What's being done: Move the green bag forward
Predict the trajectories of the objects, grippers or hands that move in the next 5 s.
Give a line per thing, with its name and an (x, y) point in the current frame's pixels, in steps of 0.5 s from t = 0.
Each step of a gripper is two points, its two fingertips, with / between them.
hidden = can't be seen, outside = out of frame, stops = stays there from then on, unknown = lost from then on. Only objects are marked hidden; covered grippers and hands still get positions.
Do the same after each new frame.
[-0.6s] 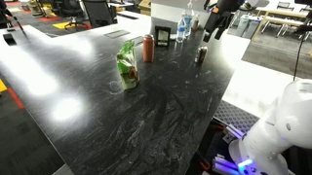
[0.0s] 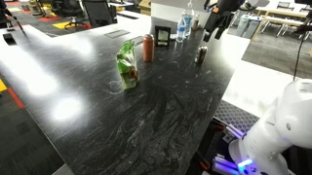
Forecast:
gripper: (216, 38)/(206, 41) (216, 38)/(206, 41) (215, 38)/(206, 41) (197, 32)/(185, 30) (167, 30)/(149, 24) (165, 29)/(146, 23) (157, 31)/(138, 23) (144, 35)/(125, 26) (136, 43)/(117, 35) (132, 51)/(116, 45) (126, 51)/(120, 49)

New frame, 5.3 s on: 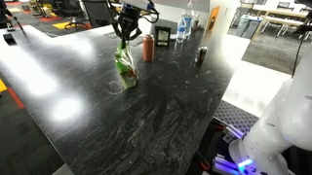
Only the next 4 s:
green snack bag: (126, 67) (132, 58) (143, 51) (162, 49) (173, 45) (178, 41) (179, 44) (178, 47) (178, 47)
gripper: (123, 48)/(123, 48) (126, 43)/(126, 43) (143, 31)/(143, 31) (165, 31)/(165, 31) (177, 30)/(177, 30) (182, 25)/(182, 25) (184, 31)/(184, 31) (183, 33)/(181, 31) (181, 27)/(173, 18)

